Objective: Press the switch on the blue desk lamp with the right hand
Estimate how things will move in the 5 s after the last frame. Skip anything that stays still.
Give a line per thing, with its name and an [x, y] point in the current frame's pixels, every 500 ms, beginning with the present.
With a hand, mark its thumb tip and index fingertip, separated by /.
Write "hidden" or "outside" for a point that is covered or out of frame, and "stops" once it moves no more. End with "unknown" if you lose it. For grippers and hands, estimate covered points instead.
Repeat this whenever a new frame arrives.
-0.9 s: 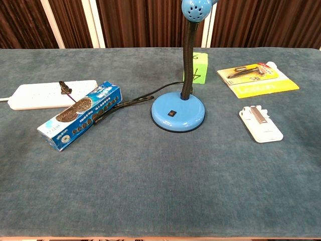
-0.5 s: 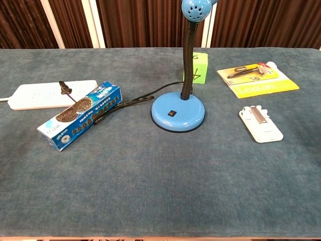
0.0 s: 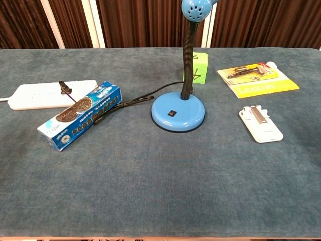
five-fingered robot hand: outside outside [308, 92]/[292, 68] [246, 109]/[212, 90] [206, 113]/[183, 97] [193, 118]/[175, 104] [193, 122]/[174, 111] [189, 125]/[171, 114] [187, 127]/[171, 114] [187, 130]/[171, 114] [191, 123]/[174, 100]

